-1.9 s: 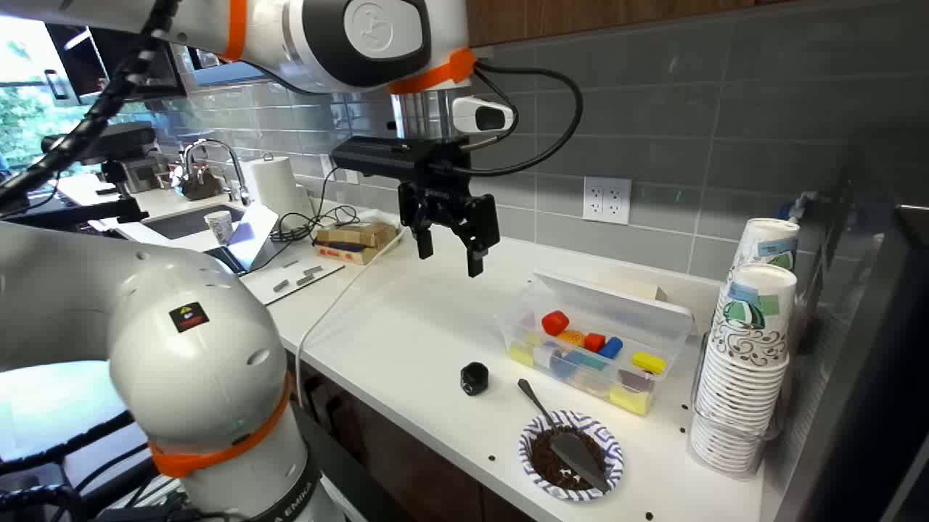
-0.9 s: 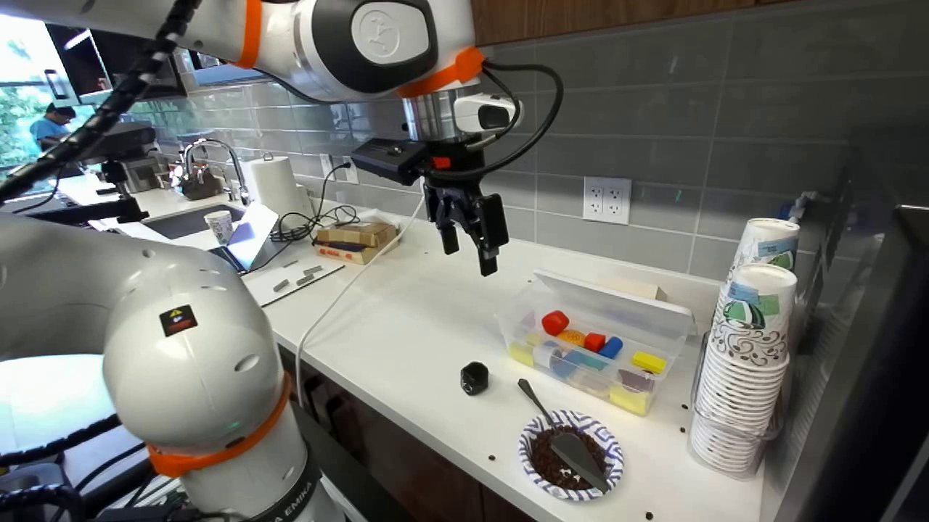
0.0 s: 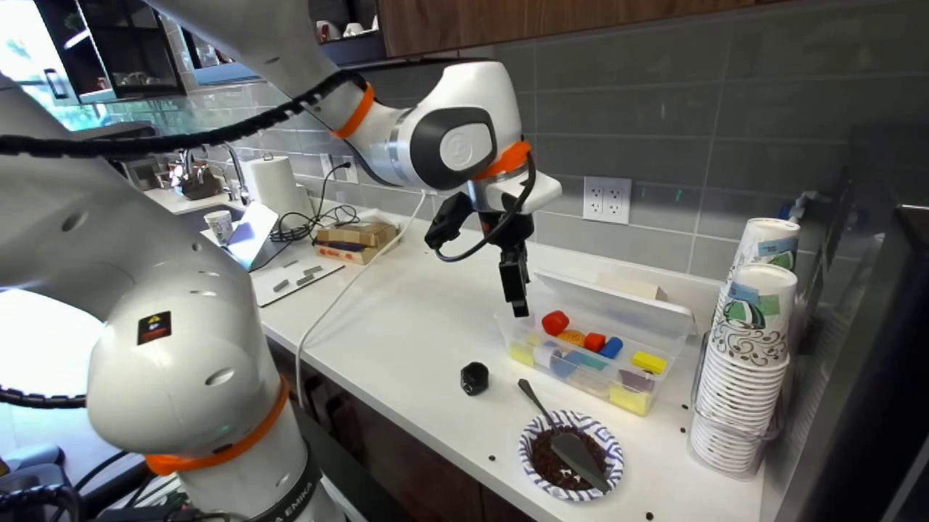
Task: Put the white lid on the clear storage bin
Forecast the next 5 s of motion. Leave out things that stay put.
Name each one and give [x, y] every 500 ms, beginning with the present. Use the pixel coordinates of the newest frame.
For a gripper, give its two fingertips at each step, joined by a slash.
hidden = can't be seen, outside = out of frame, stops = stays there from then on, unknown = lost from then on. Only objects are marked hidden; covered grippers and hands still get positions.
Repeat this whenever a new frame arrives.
gripper: [523, 314]/[523, 284] [547, 324]/[560, 292] [584, 307]/[604, 275] [595, 309]/[616, 279] [608, 304]/[625, 282] [621, 300]/[626, 294] [622, 294]/[626, 288] [630, 277]/[633, 271] [621, 260]/[625, 253] [607, 265]/[614, 253] [593, 298]/[611, 266]

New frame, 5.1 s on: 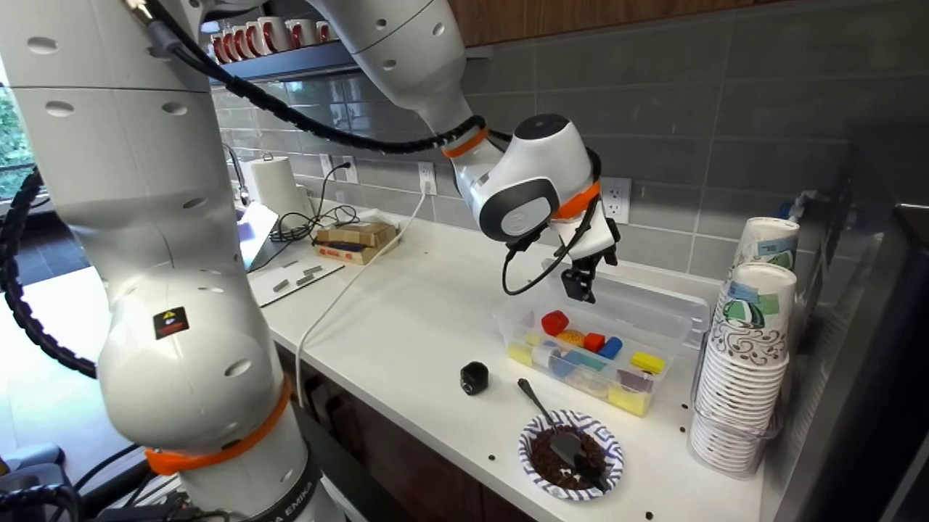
white plastic lid: [621, 306] [621, 306] [621, 306] [621, 306] [621, 306] [626, 294] [630, 274] [608, 255] [603, 258] [598, 261] [592, 254]
gripper: [591, 300]/[610, 266] [585, 306]/[603, 272] [596, 302]/[613, 268] [612, 303]/[626, 275] [623, 293]/[627, 285] [630, 287]/[632, 282] [633, 263]/[635, 258] [605, 242]/[607, 238] [596, 247]/[599, 242] [583, 247]/[586, 241] [575, 237]/[577, 231]

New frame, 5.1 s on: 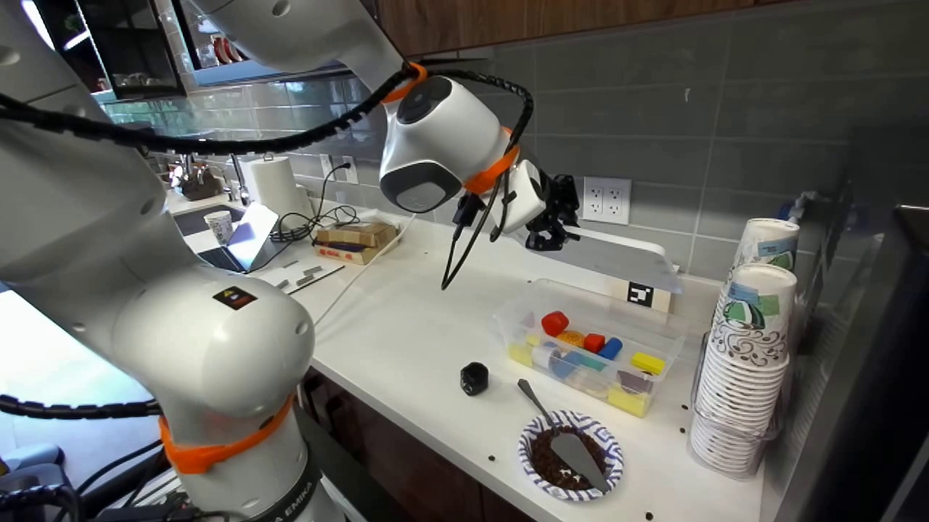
white plastic lid: [591, 252] [592, 263] [595, 271] [598, 275] [602, 280] [608, 286] [613, 292] [606, 301] [601, 313] [601, 319] [604, 327]
gripper: [574, 239]/[576, 233] [575, 249]/[578, 243] [575, 257]/[578, 251] [576, 260]/[579, 254] [579, 266]/[581, 260] [583, 274]/[585, 268] [586, 281]/[589, 275] [577, 297]/[580, 290] [563, 325]/[576, 294] [558, 327]/[576, 285] [560, 334]/[579, 291]

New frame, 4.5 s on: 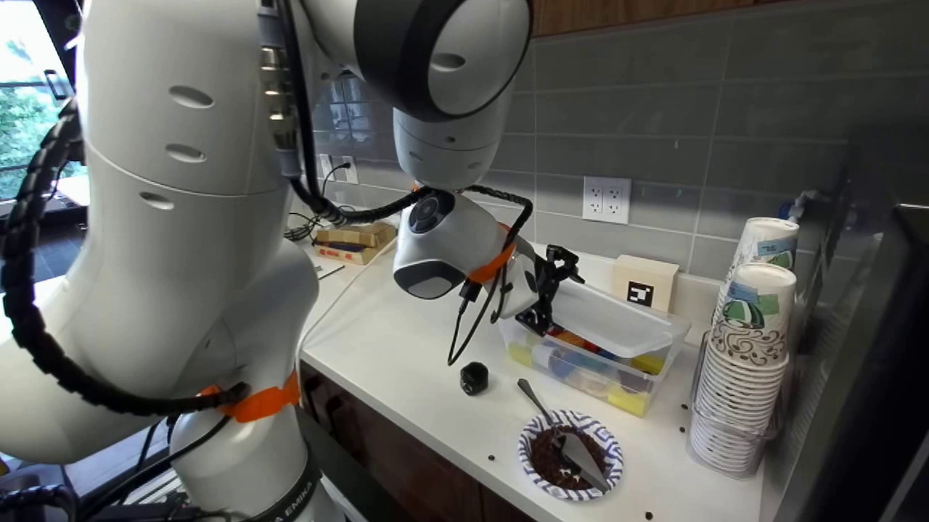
white plastic lid: [601, 319] [605, 328] [608, 337] [608, 341] [605, 342] [603, 339] [601, 335] [600, 330] [597, 326] [594, 321] [593, 319]
gripper: [558, 326]/[576, 284] [561, 335]/[579, 292] [566, 355]/[585, 311] [556, 378]/[572, 335] [543, 380]/[557, 338] [551, 375]/[562, 333] [561, 374]/[567, 333] [557, 360]/[556, 320] [561, 358]/[554, 319] [564, 354]/[551, 317] [568, 353]/[552, 317]

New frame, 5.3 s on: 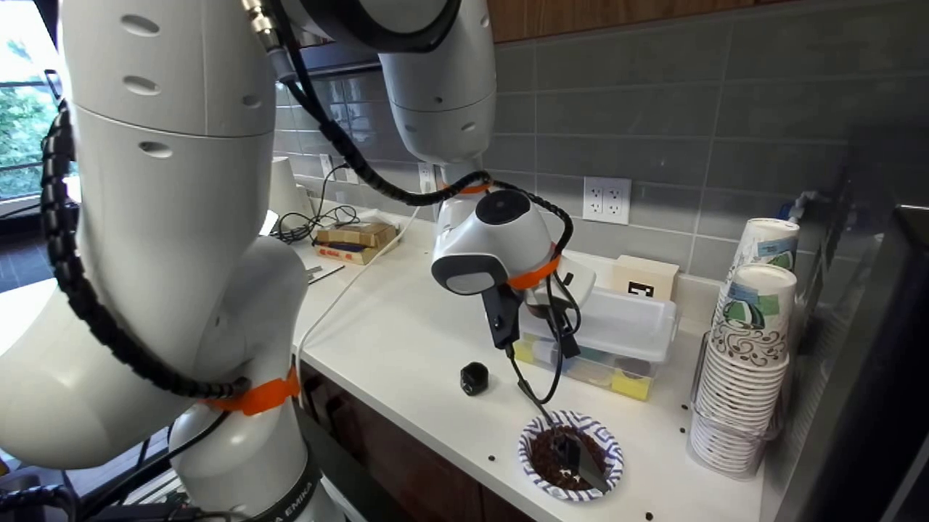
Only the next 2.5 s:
gripper: [570, 354]/[554, 318] [577, 364]/[567, 325] [577, 369]/[575, 328] [589, 363]/[594, 321] [583, 365]/[596, 322] [565, 397]/[584, 353]

